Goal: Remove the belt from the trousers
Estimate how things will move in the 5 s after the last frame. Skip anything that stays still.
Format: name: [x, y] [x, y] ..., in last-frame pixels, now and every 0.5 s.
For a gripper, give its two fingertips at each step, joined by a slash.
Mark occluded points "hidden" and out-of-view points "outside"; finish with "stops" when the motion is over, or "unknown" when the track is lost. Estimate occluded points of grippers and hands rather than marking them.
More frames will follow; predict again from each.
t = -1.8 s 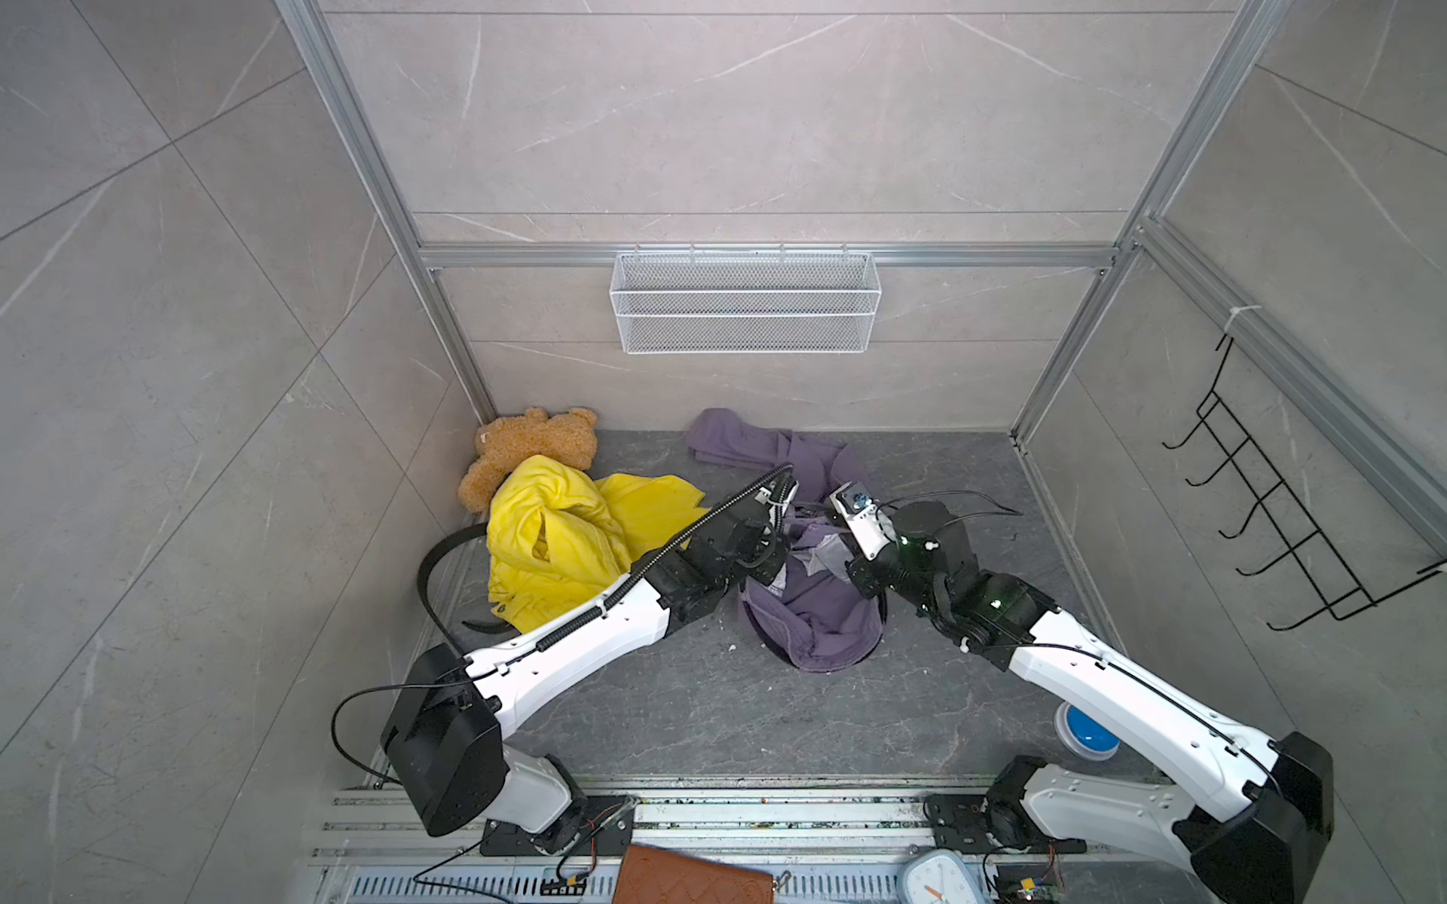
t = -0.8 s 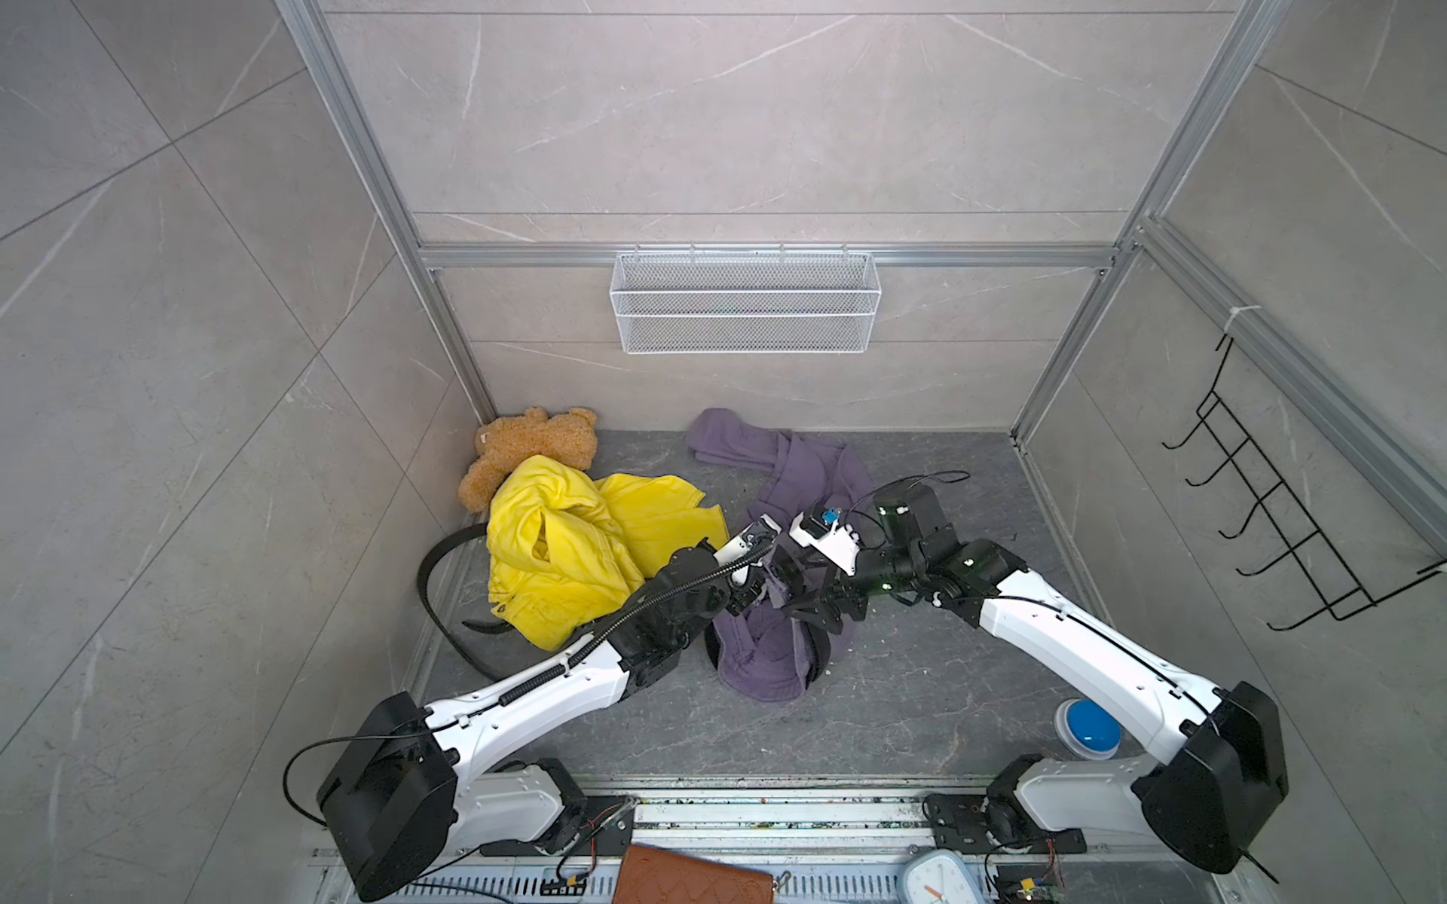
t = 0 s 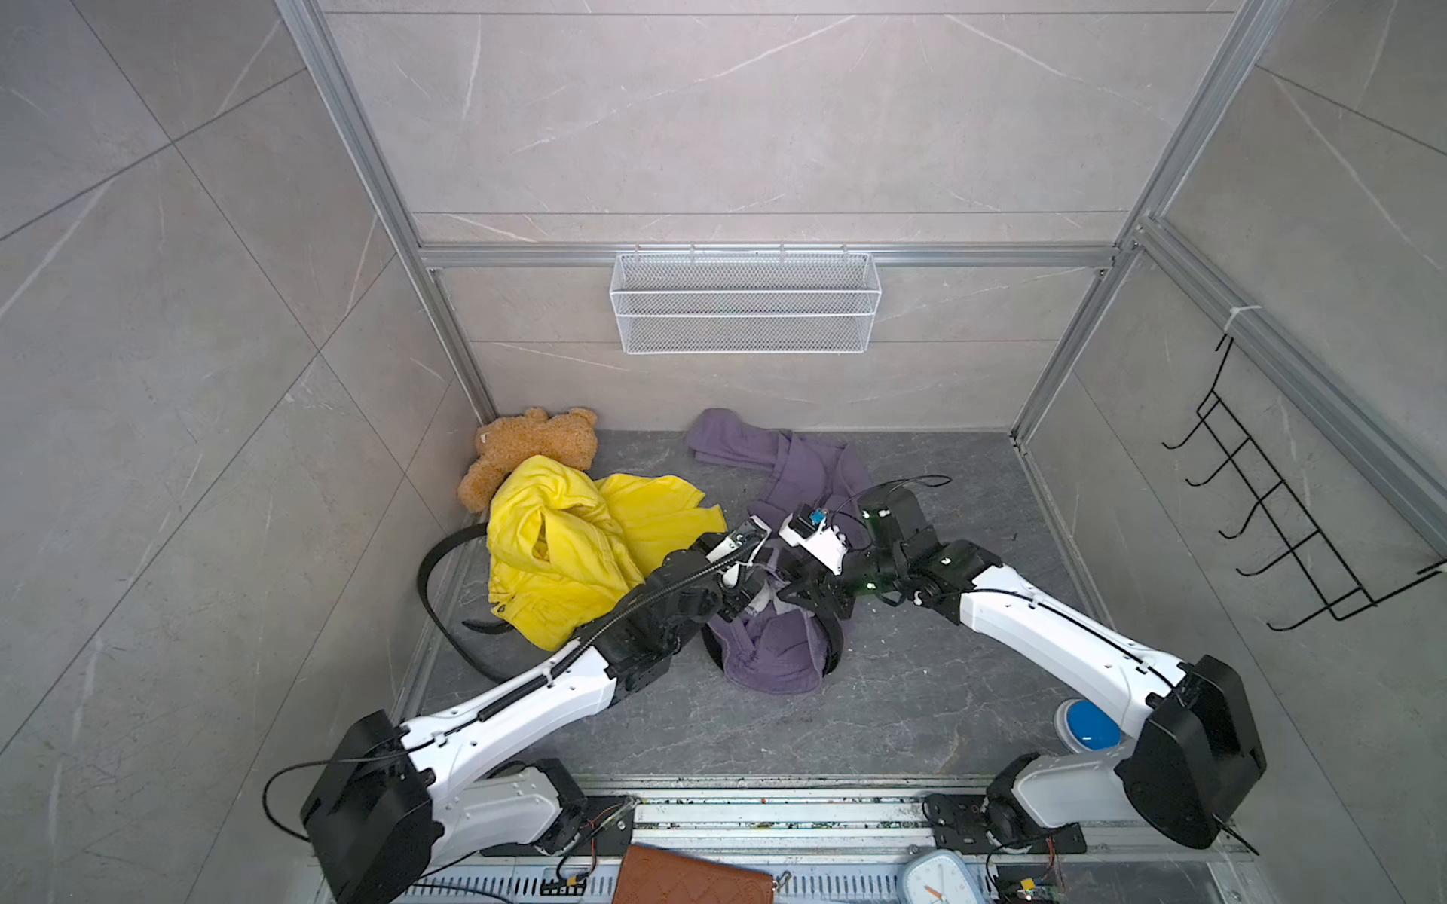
purple trousers: [787, 549] [788, 548] [789, 547] [789, 547] [787, 550] [785, 559] [788, 570] [791, 579] stops
black belt: [771, 626] [777, 623] [781, 621] [784, 623] [780, 627] [772, 636] [779, 650] [790, 660] stops
robot's left gripper: [735, 535]/[765, 562] [712, 531]/[754, 571] [722, 542]/[758, 582] [747, 548]/[762, 566] [762, 554]/[763, 556] [751, 565]/[752, 566] [746, 580]/[747, 581] [751, 604]/[753, 605] stops
robot's right gripper: [779, 595]/[786, 576] [793, 600]/[800, 580] [797, 600]/[803, 579] [798, 599]/[805, 578] [798, 596]/[805, 575] [797, 605]/[808, 564] [793, 622]/[807, 598] [783, 618]/[796, 600] [781, 606]/[790, 582] stops

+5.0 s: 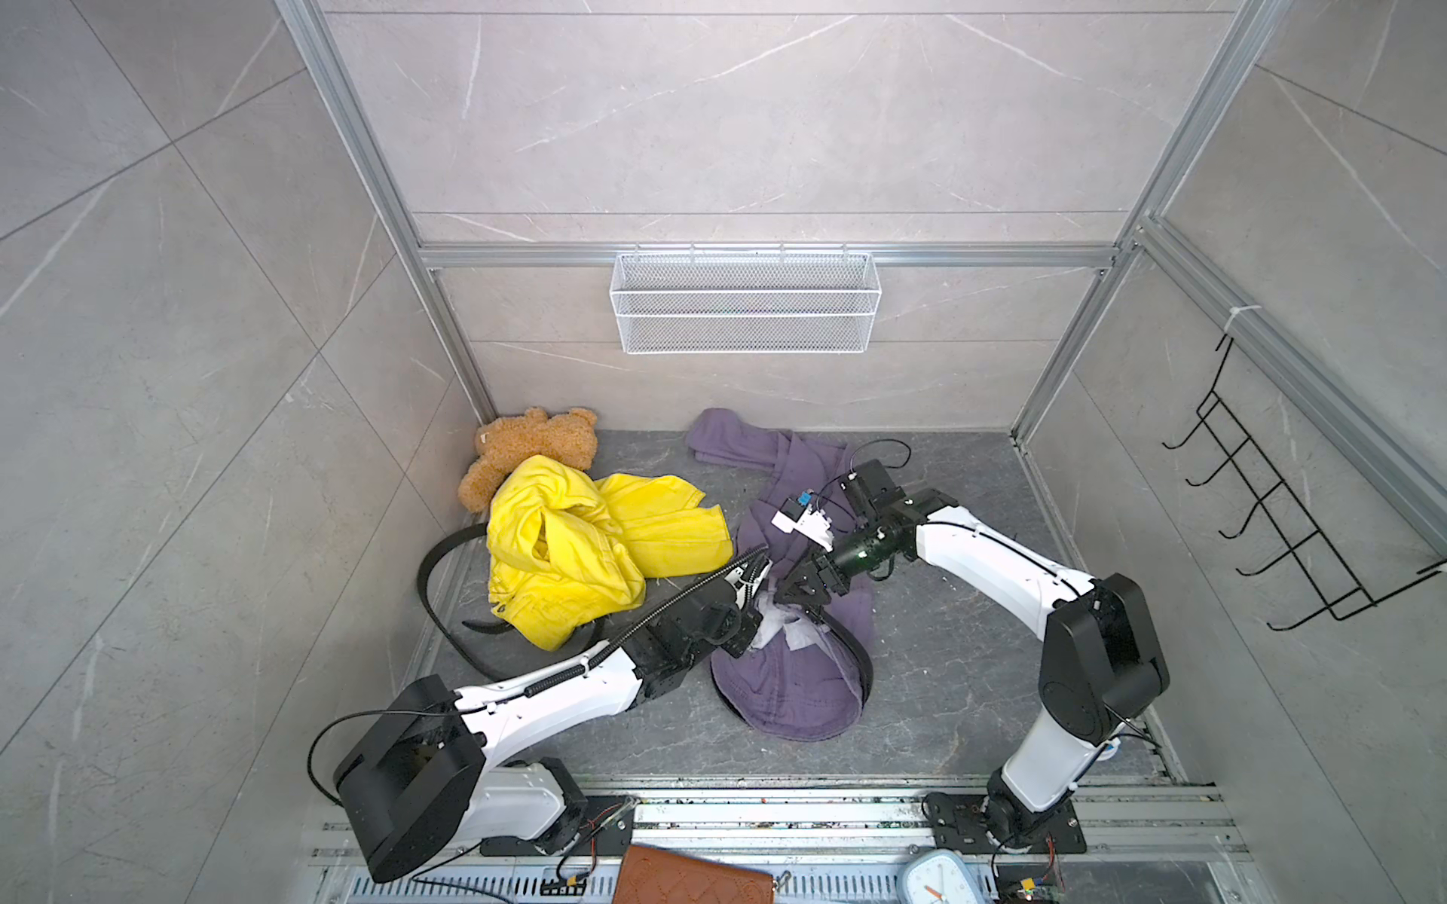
black belt: [796, 658] [796, 658] [794, 658] [794, 657] [789, 651] [778, 640] [773, 637] [769, 631] [777, 632] [785, 633] [790, 633]
robot's left gripper: [752, 598]/[754, 599] [754, 596]/[755, 597] [752, 595]/[753, 597] [747, 596]/[748, 597] [729, 590]/[730, 591] [684, 577]/[686, 577] [669, 579]/[671, 579] [650, 581]/[652, 581] [643, 584]/[645, 584] [673, 581]/[703, 590] [729, 555]/[763, 579]
robot's right gripper: [777, 600]/[784, 584] [776, 602]/[781, 586] [776, 600]/[780, 589] [776, 591]/[779, 580] [784, 577]/[788, 568] [794, 562]/[800, 554] [798, 556]/[805, 548] stops

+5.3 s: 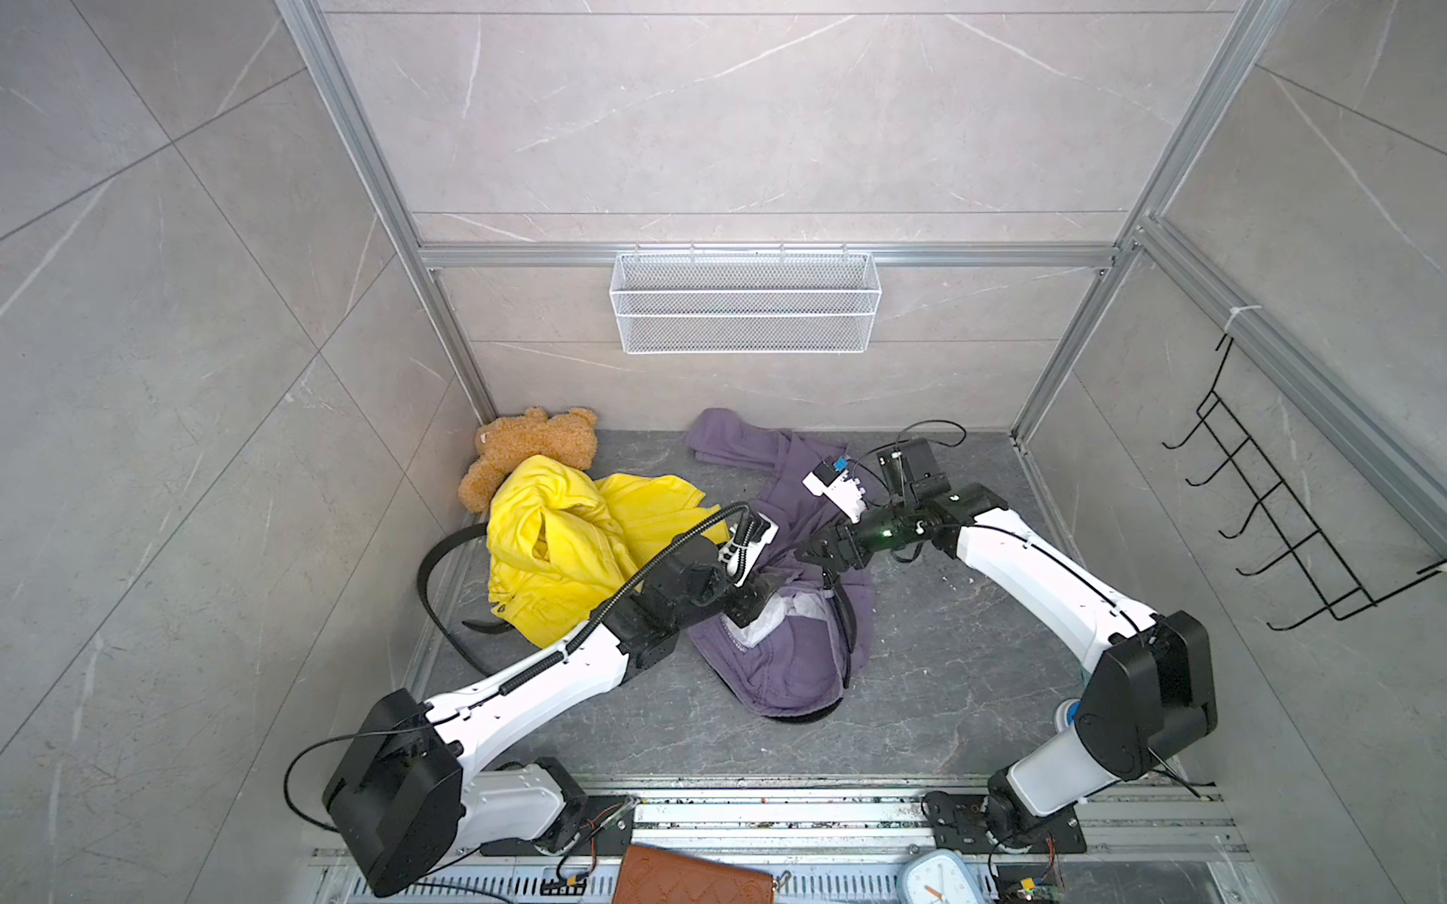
robot's left gripper: [762, 558]/[785, 579] [780, 551]/[792, 562] [784, 554]/[785, 555] [765, 555]/[767, 555] [758, 555]/[759, 556] [756, 556]/[758, 557] [671, 545]/[713, 558] [696, 555]/[735, 585] [729, 550]/[753, 577] [740, 558]/[741, 559] [706, 539]/[707, 540]
robot's right gripper: [797, 556]/[806, 545] [793, 559]/[802, 547] [793, 558]/[802, 546] [782, 556]/[790, 544] [782, 559]/[789, 547] [782, 558]/[789, 546] [810, 544]/[821, 533] [807, 547]/[817, 535] [803, 544]/[812, 531] [804, 538]/[813, 526] [801, 525]/[810, 514]

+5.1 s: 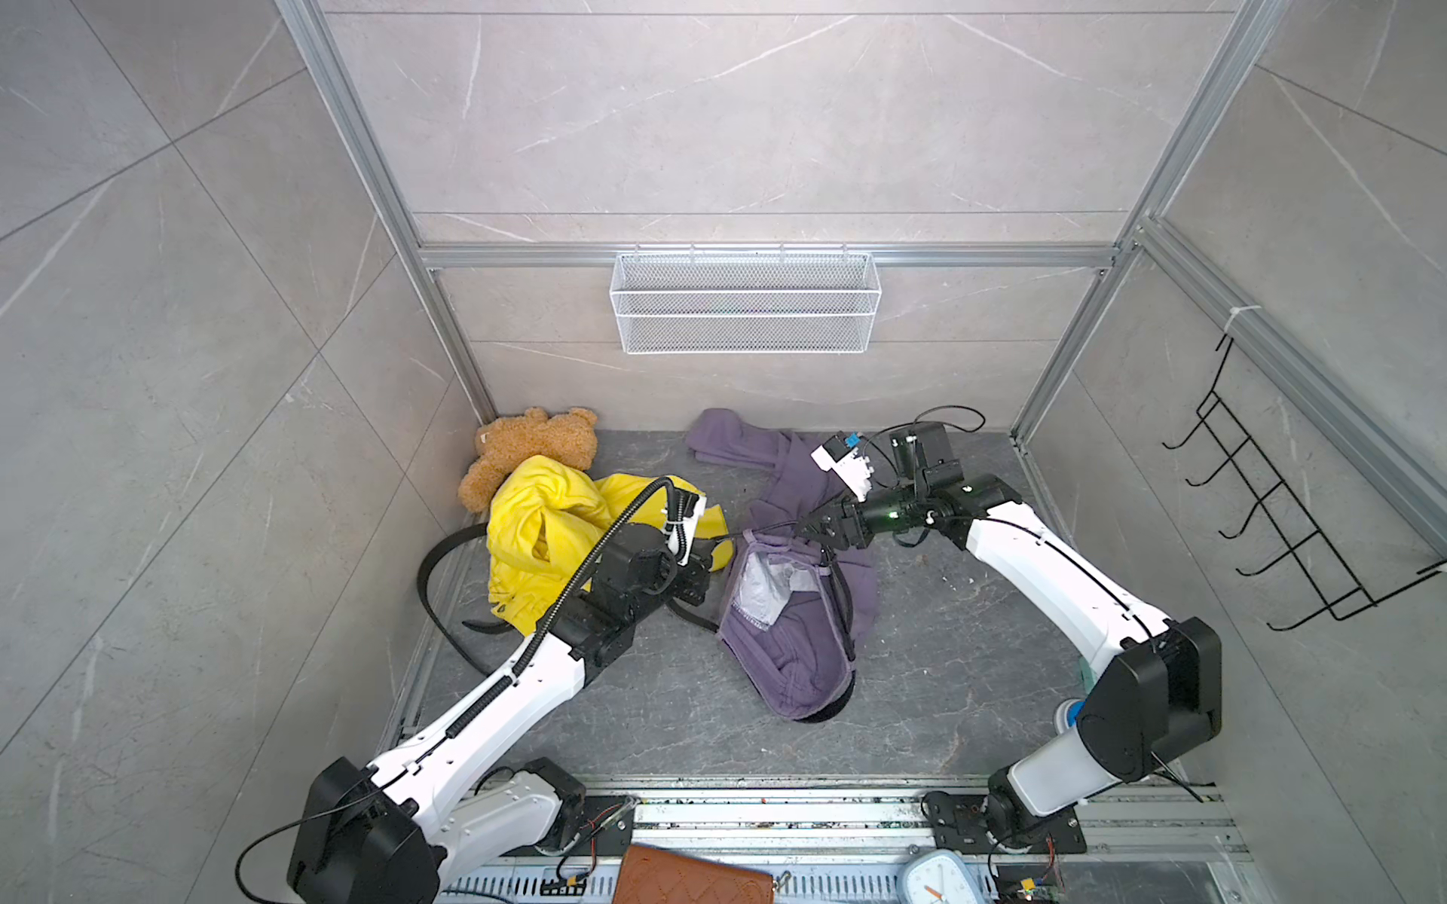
black belt: [785, 617] [807, 597] [787, 609] [785, 610] [781, 612] [779, 615] stops
robot's left gripper: [702, 544]/[704, 545] [630, 575]/[647, 577] [698, 534]/[732, 554] [752, 541]/[781, 569] [746, 526]/[775, 551] [757, 539]/[770, 551] [757, 551]/[758, 552] [750, 558]/[752, 559] stops
robot's right gripper: [801, 528]/[810, 518] [822, 514]/[835, 505] [788, 529]/[795, 517] [785, 529]/[791, 517] [782, 538]/[788, 525] [777, 545]/[782, 532] [777, 565]/[786, 544] [766, 574]/[778, 543] [760, 570]/[768, 548] stops

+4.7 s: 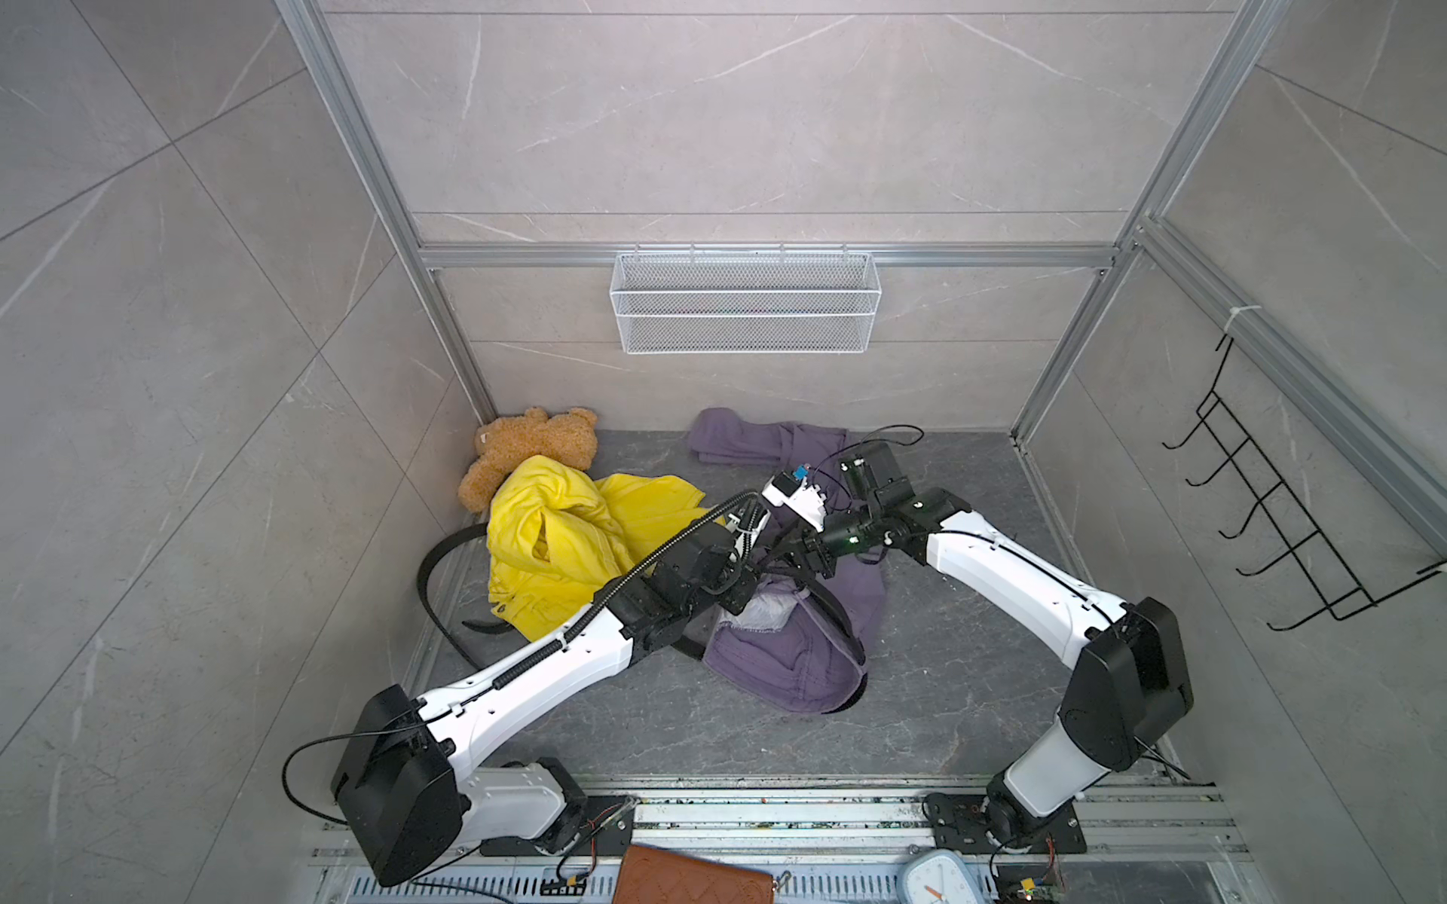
black belt: [775, 621] [775, 625] [775, 628] [763, 628] [753, 630] [751, 630] [756, 629] [757, 628] [756, 630] [748, 633] [743, 636]
robot's left gripper: [749, 556]/[750, 557] [746, 560]/[748, 562] [749, 560]/[751, 561] [726, 555]/[727, 556] [721, 560]/[722, 560] [717, 563]/[718, 563] [700, 555]/[728, 566] [727, 535]/[750, 550] [734, 549]/[736, 550] stops

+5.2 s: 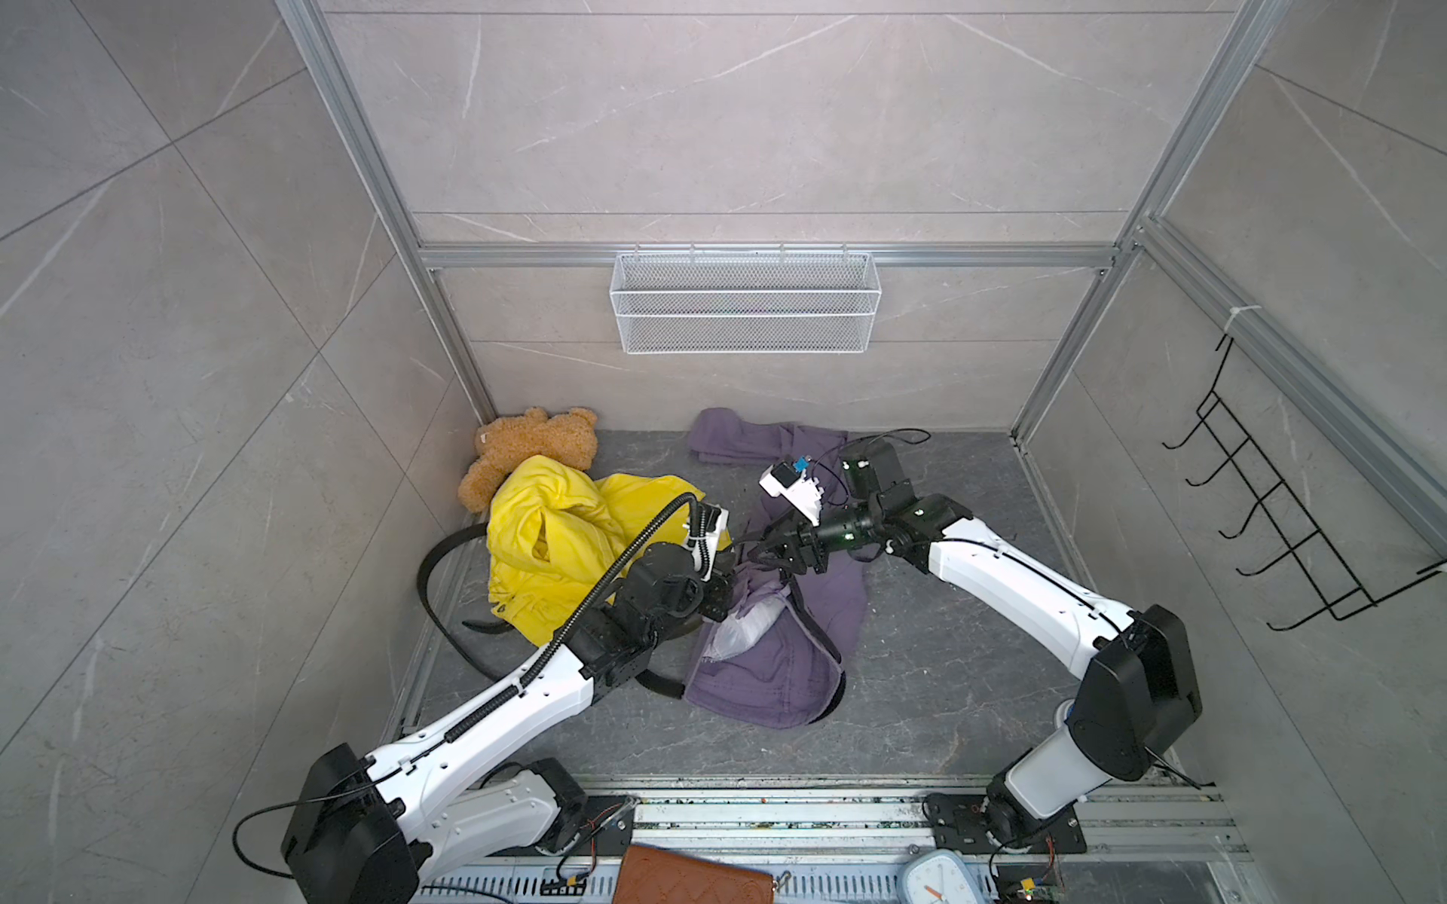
black belt: [742, 637] [742, 640] [742, 638] [742, 637] [742, 637] [742, 637] [742, 637] [742, 637] [739, 640] [733, 643] [711, 633]
robot's left gripper: [729, 556]/[730, 557] [717, 564]/[718, 564] [714, 562]/[716, 563] [714, 562]/[716, 563] [712, 561]/[714, 561] [712, 561]/[714, 561] [711, 560]/[713, 561] [710, 560]/[713, 561] [704, 568]/[706, 568] [702, 569]/[704, 570] [659, 570]/[661, 570]
robot's right gripper: [751, 555]/[757, 539] [742, 558]/[753, 528] [733, 576]/[747, 549] [728, 571]/[735, 554] [731, 582]/[739, 561] [726, 576]/[733, 554] [725, 577]/[731, 555] [726, 575]/[731, 559] [728, 573]/[733, 557] [730, 573]/[735, 557] [763, 552]/[772, 541]

